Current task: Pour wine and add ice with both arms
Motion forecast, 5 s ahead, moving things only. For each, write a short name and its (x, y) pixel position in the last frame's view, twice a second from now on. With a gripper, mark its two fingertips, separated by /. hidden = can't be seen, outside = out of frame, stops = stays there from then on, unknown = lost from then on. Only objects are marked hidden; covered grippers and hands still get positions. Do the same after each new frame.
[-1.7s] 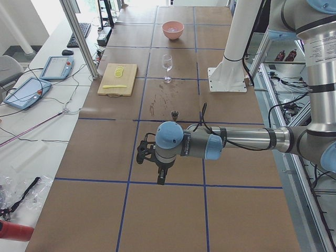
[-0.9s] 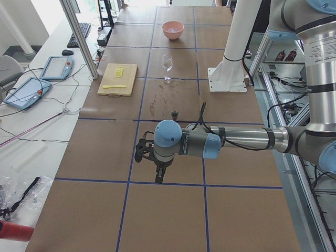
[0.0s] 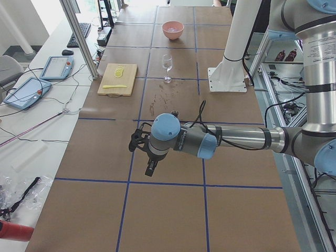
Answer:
robot's left gripper: (150, 172)/(157, 154) (137, 163)/(149, 148) (134, 151)/(147, 137) (137, 128)/(149, 115) (146, 118)/(155, 105) (154, 116)/(161, 105) (164, 115)/(169, 104) (171, 117)/(175, 106) (172, 121)/(176, 111) (173, 122)/(177, 113) (173, 122)/(175, 115)

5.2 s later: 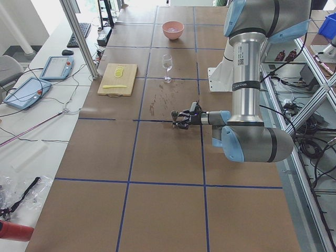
steel jigger: (175, 119) (175, 119) (175, 119) (175, 119) (174, 119) (174, 119) (173, 119) (172, 116) (165, 104) (158, 92) (156, 73)
robot's left gripper: (173, 123)/(176, 116) (173, 124)/(176, 117) (173, 124)/(175, 117) (171, 124)/(174, 117) (171, 123)/(174, 117) (171, 122)/(172, 119) (171, 121)/(172, 119) (170, 117)/(171, 115) (161, 106)/(162, 104) (154, 94)/(156, 92) (153, 77)/(154, 75)

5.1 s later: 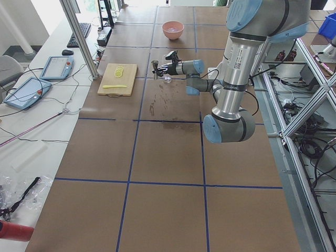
steel jigger: (155, 69) (158, 64) (161, 59) (162, 58) (162, 57) (162, 56) (163, 55) (163, 54) (163, 54) (164, 57) (164, 65)
robot's left gripper: (153, 73)/(154, 72) (153, 65)/(154, 64) (158, 59)/(159, 59) (159, 58)/(160, 59) (159, 58)/(160, 59) (159, 56)/(160, 58) (159, 54)/(160, 56) (158, 53)/(159, 56) (159, 52)/(159, 55) (159, 49)/(159, 52) (158, 48)/(159, 51)

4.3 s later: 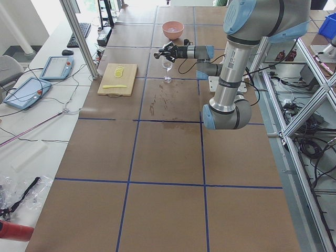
steel jigger: (163, 54) (164, 61) (164, 69) (165, 76) (168, 85) (171, 94) (174, 103) (168, 113) (166, 115) stops
robot's left gripper: (159, 51)/(159, 54) (158, 47)/(159, 50) (159, 55)/(159, 57) (161, 75)/(162, 77) (169, 90)/(171, 90) (173, 97)/(175, 96) (172, 107)/(173, 104) (166, 115)/(167, 112) (163, 117)/(163, 114) (163, 119)/(164, 117) (164, 120)/(165, 118)

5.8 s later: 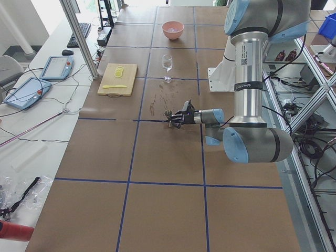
robot's left gripper: (167, 121)/(167, 118) (167, 120)/(168, 118) (168, 120)/(169, 117) (168, 121)/(169, 118) (168, 123)/(171, 115) (167, 119)/(171, 108) (166, 114)/(169, 103) (157, 110)/(163, 100) (140, 116)/(149, 107) (122, 129)/(133, 120) (115, 148)/(127, 136)

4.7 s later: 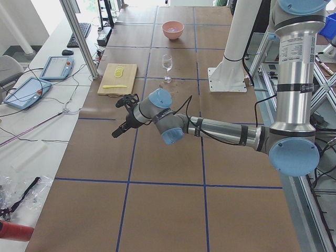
robot's left gripper: (114, 135)/(126, 126) (120, 156)/(131, 142) (139, 183)/(143, 165) (147, 185)/(150, 166) (152, 183)/(154, 164) stops
robot's right gripper: (166, 5)/(165, 1) (166, 5)/(165, 1) (166, 5)/(165, 1) (166, 5)/(164, 1) (167, 10)/(165, 6) (169, 20)/(168, 16) (172, 27)/(171, 23) (173, 31)/(172, 28) (173, 32)/(172, 29) (172, 31)/(171, 29) (170, 27)/(169, 26)

